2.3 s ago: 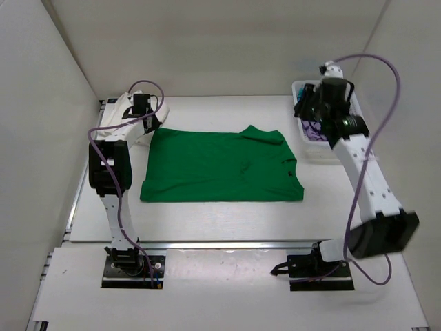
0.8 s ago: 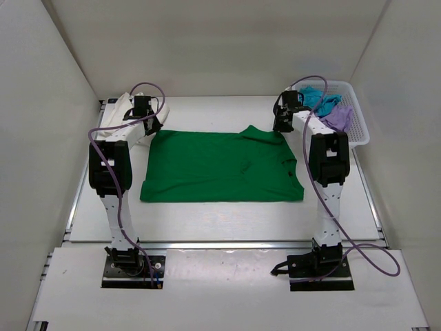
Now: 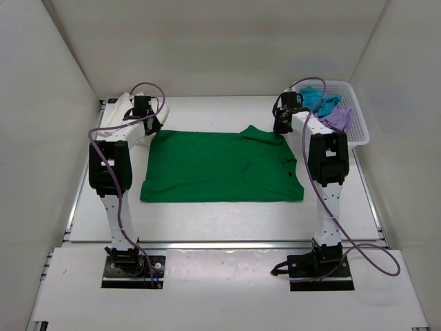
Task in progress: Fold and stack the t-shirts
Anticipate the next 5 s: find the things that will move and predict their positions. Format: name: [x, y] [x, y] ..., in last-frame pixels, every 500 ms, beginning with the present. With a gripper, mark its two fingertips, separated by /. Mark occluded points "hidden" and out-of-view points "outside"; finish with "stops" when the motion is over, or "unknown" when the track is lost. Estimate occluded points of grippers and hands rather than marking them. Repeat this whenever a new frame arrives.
robot's left gripper: [157, 129]/[157, 129] [157, 126]/[157, 126] [156, 123]/[156, 123] [156, 123]/[156, 123] [157, 122]/[157, 122] [157, 122]/[157, 122] [158, 123]/[158, 123] [158, 123]/[158, 123] [155, 125]/[155, 125] [149, 131]/[149, 131] [147, 147]/[147, 147]
robot's right gripper: [276, 132]/[277, 132] [278, 119]/[279, 119] [278, 117]/[281, 117] [280, 136]/[283, 136] [281, 135]/[286, 136] [278, 141]/[283, 142] [277, 140]/[279, 140] [274, 130]/[275, 131] [283, 127]/[285, 127] [292, 147]/[293, 147] [296, 162]/[298, 163]

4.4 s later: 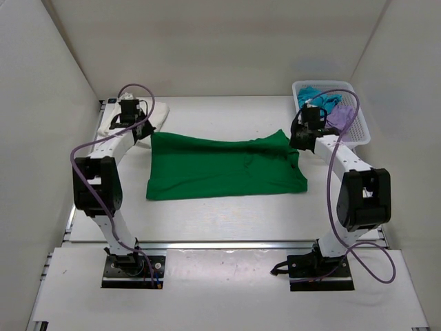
robot's left gripper: [151, 130]/[151, 130] [146, 143]/[146, 143] [148, 158]/[149, 157] [153, 150]/[157, 148] [161, 163]/[164, 162] [160, 169]/[163, 168] [158, 172]/[158, 172] [154, 165]/[154, 165] [165, 170]/[165, 170] [161, 176]/[161, 176] [168, 170]/[168, 170]
robot's right gripper: [291, 145]/[292, 145] [296, 158]/[297, 159] [298, 177]/[301, 179] [282, 162]/[284, 162] [256, 162]/[261, 162] [257, 158]/[262, 159] [260, 166]/[262, 166] [256, 180]/[262, 180] [258, 174]/[260, 175] [261, 190]/[263, 190] [272, 174]/[274, 174]

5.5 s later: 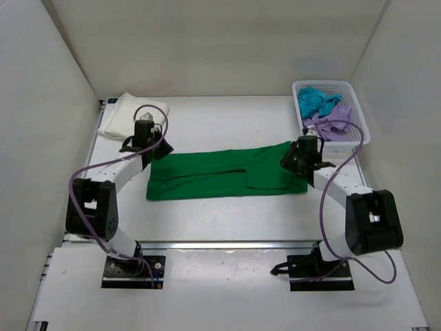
green t-shirt: [228, 173] [226, 176] [224, 182] [224, 184] [224, 184] [224, 184] [224, 184] [222, 182] [215, 174] [205, 165] [203, 162]
robot's left gripper: [171, 149]/[171, 149] [158, 174]/[158, 174] [154, 161]/[154, 161] [167, 165]/[167, 165] [167, 159]/[167, 159] [156, 163]/[156, 163] [155, 161]/[155, 161] [164, 142]/[164, 142] [165, 166]/[165, 166] [167, 161]/[167, 161] [165, 158]/[165, 158]
robot's right gripper: [281, 162]/[284, 163] [275, 180]/[276, 181] [274, 187]/[279, 189] [283, 171]/[288, 174] [288, 170]/[293, 173] [294, 169]/[295, 170] [295, 176]/[299, 178] [273, 170]/[275, 170] [240, 146]/[242, 147] [231, 134]/[244, 133] [203, 198]/[214, 196]

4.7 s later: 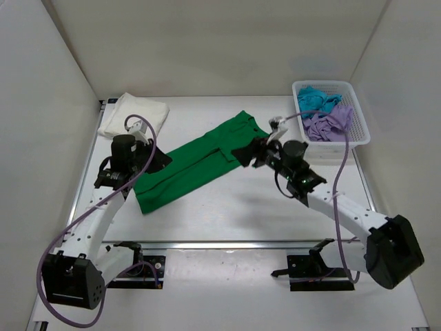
green t-shirt: [203, 162] [204, 163] [206, 164] [215, 169] [226, 174] [226, 174] [226, 174] [226, 174] [222, 170] [218, 166] [215, 163]
robot's left gripper: [170, 159]/[170, 159] [165, 160]/[165, 159] [166, 163]/[167, 163] [187, 159]/[190, 159] [212, 136]/[222, 135] [229, 121]/[239, 121] [226, 125]/[236, 124] [232, 126]/[234, 126] [218, 119]/[218, 119] [189, 121]/[199, 116] [179, 171]/[188, 169]
robot's right gripper: [230, 152]/[241, 149] [196, 194]/[207, 193] [193, 182]/[196, 183] [232, 192]/[233, 193] [243, 198]/[248, 199] [245, 200]/[252, 200] [252, 199]/[257, 199] [255, 199]/[261, 200] [253, 202]/[260, 202] [233, 217]/[242, 216] [222, 220]/[230, 220]

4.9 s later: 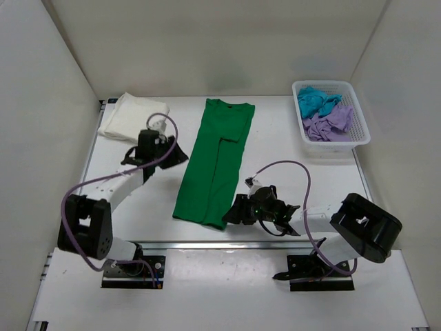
green t-shirt: [215, 163] [215, 163] [219, 163] [223, 163] [223, 166] [222, 169] [223, 166] [224, 152] [223, 149] stops
robot's left gripper: [177, 159]/[186, 156] [167, 190]/[177, 187] [179, 208]/[190, 207] [188, 215]/[197, 214] [194, 218]/[200, 217] [195, 223]/[195, 223] [192, 212]/[192, 212] [197, 170]/[197, 170] [199, 159]/[199, 159] [194, 151]/[201, 149] [204, 177]/[204, 177]
robot's right gripper: [222, 219]/[230, 219] [223, 224]/[227, 225] [247, 220]/[248, 220] [248, 223]/[255, 223] [246, 224]/[250, 224] [248, 229]/[250, 229] [250, 210]/[252, 210] [254, 166]/[255, 166] [249, 153]/[250, 153] [246, 151]/[251, 153] [238, 174]/[239, 174]

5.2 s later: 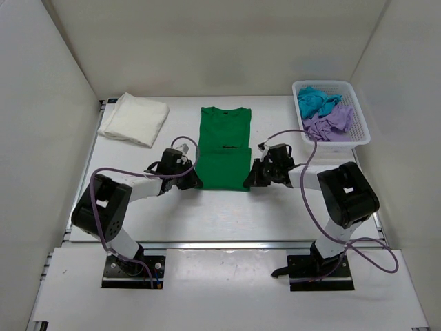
green t-shirt: [223, 149] [223, 150] [223, 150] [224, 154] [222, 169] [224, 161] [226, 149] [226, 143] stops
robot's left gripper: [200, 184]/[202, 183] [189, 185]/[196, 183] [194, 186]/[196, 185] [195, 190]/[195, 190] [187, 196]/[187, 196] [199, 148]/[199, 148] [202, 128]/[202, 128] [194, 127]/[205, 123] [213, 139]/[220, 137] [192, 159]/[207, 154] [189, 168]/[189, 168]
robot's right gripper: [243, 184]/[244, 184] [247, 187]/[252, 188] [245, 187]/[250, 189] [247, 193]/[248, 194] [244, 206]/[245, 206] [251, 151]/[253, 151] [249, 128]/[250, 128] [245, 127]/[252, 128] [237, 131]/[239, 131] [236, 131]/[240, 132] [240, 147]/[250, 146]

